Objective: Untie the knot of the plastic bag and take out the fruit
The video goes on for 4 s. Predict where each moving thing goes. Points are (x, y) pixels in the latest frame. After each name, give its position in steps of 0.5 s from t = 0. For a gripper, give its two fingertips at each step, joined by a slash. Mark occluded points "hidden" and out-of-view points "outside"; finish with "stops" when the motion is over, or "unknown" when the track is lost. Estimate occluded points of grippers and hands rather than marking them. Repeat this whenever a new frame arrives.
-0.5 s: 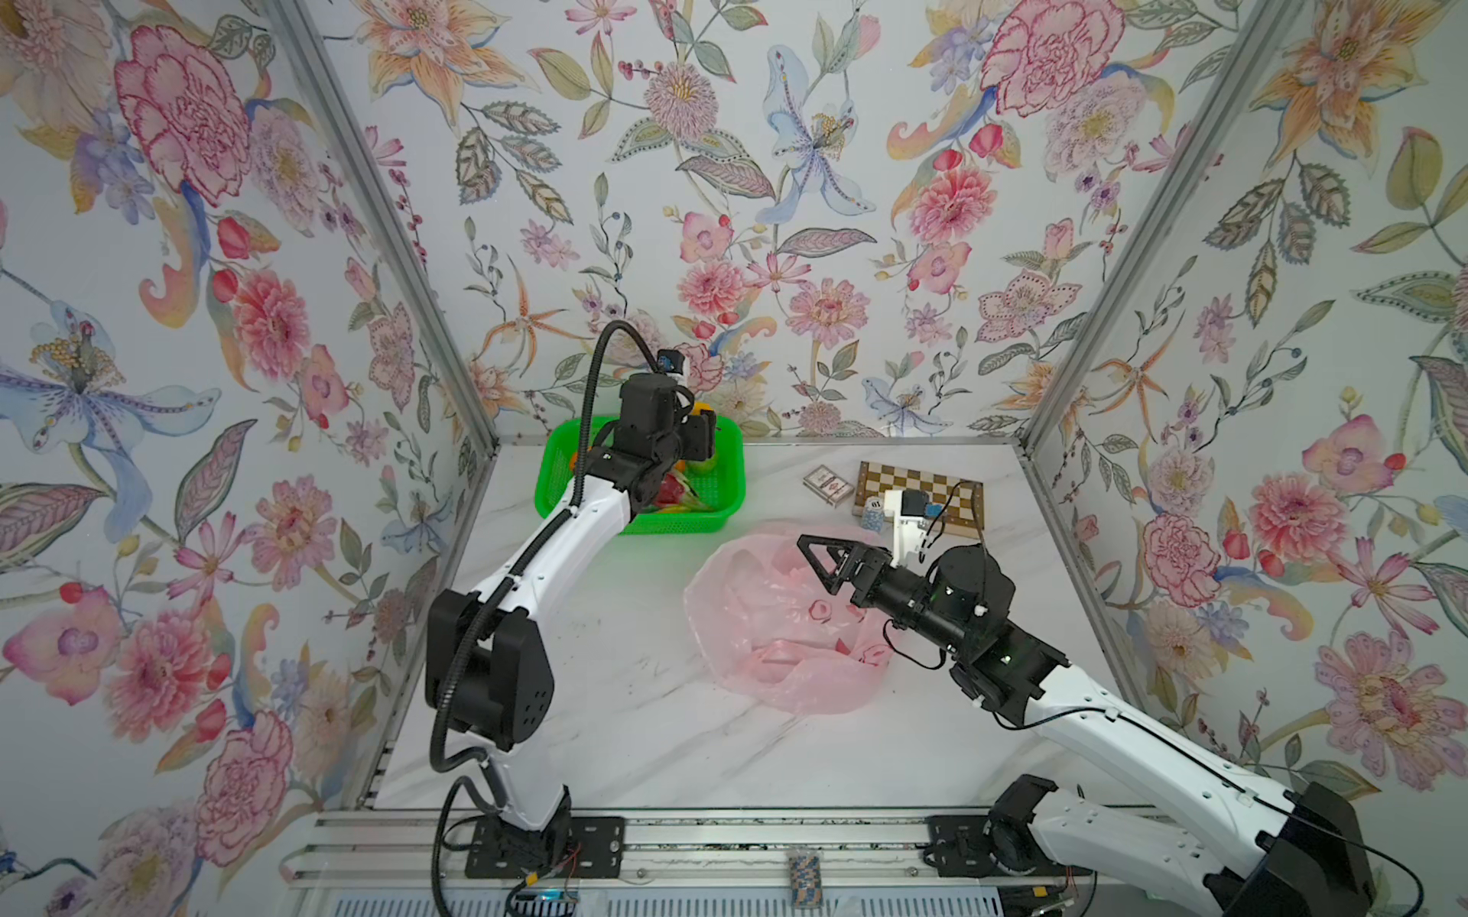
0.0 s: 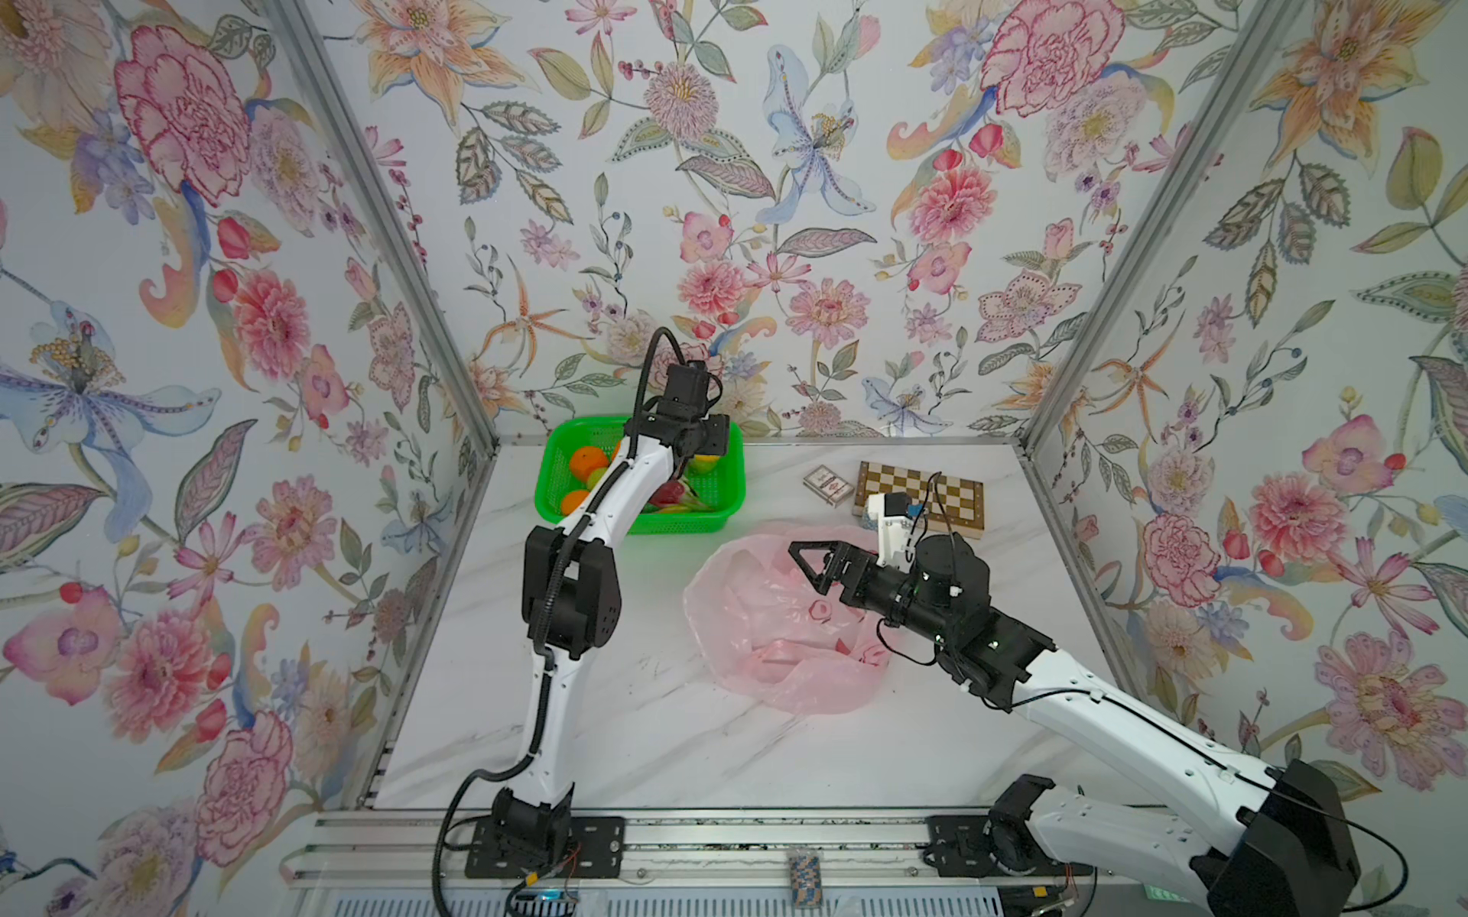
robot's left gripper: (688, 429)/(721, 431) (694, 472)/(725, 472) (687, 458)/(734, 457) (642, 449)/(699, 445) (555, 567)/(618, 555) (520, 587)/(583, 579) (529, 578)/(588, 573) (528, 563)/(587, 557) (528, 563)/(587, 557)
robot's right gripper: (792, 546)/(824, 557) (791, 550)/(826, 563) (808, 545)/(849, 563) (902, 513)/(945, 539) (956, 549)/(1006, 574) (953, 552)/(1004, 566) (946, 574)/(1001, 583) (965, 559)/(1022, 572) (963, 558)/(1019, 570)

